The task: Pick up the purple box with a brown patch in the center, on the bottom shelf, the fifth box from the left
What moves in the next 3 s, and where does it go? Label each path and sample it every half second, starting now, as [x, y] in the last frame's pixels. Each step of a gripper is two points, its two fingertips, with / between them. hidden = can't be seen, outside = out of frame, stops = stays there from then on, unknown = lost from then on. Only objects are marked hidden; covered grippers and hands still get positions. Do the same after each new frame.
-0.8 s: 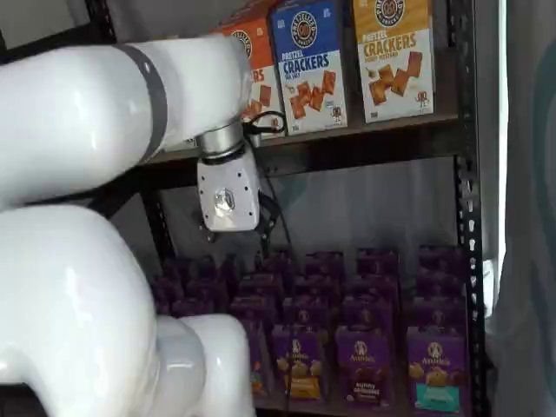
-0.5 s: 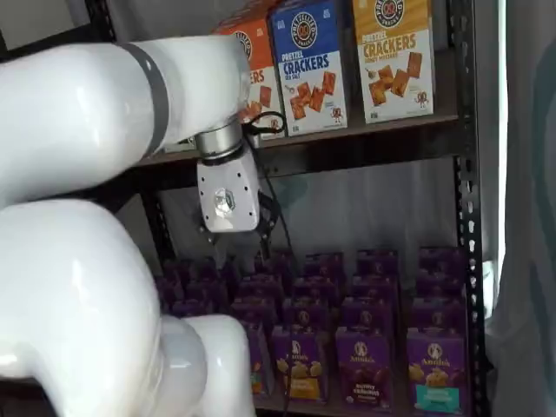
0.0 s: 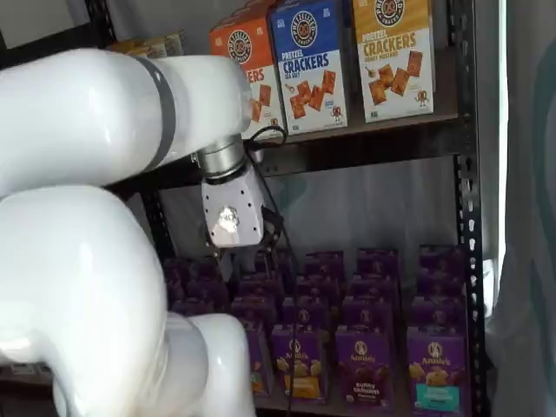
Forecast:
gripper: [231, 272]/[272, 268] [241, 299]/[281, 298] [255, 320]/[293, 321] [273, 336]/[310, 337] [293, 348]/[328, 349] [301, 347]/[335, 350] [301, 346]/[334, 348]

